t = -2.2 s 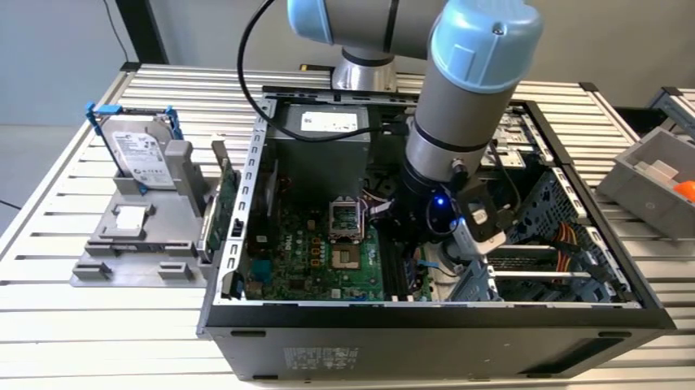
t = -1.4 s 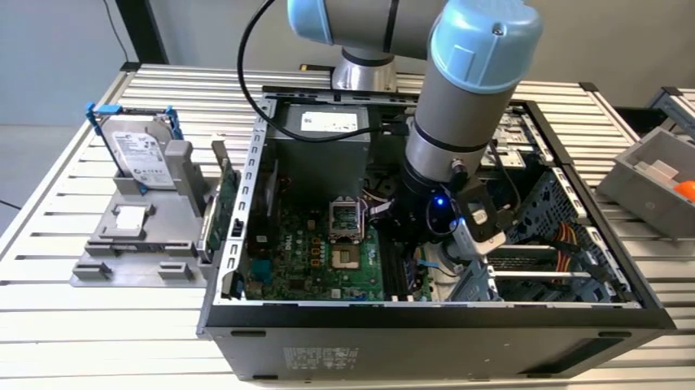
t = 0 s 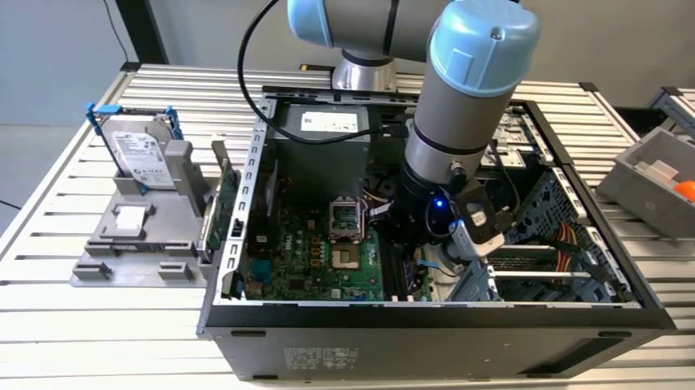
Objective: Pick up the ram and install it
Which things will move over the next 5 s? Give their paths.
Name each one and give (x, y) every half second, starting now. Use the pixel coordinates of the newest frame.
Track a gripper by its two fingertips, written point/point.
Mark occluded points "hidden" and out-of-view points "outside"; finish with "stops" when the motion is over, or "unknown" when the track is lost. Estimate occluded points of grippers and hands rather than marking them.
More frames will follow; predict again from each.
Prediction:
gripper: (405, 257)/(405, 257) (436, 252)/(377, 251) (439, 247)/(378, 245) (443, 238)/(380, 237) (429, 239)/(393, 238) (410, 241)/(410, 241) stops

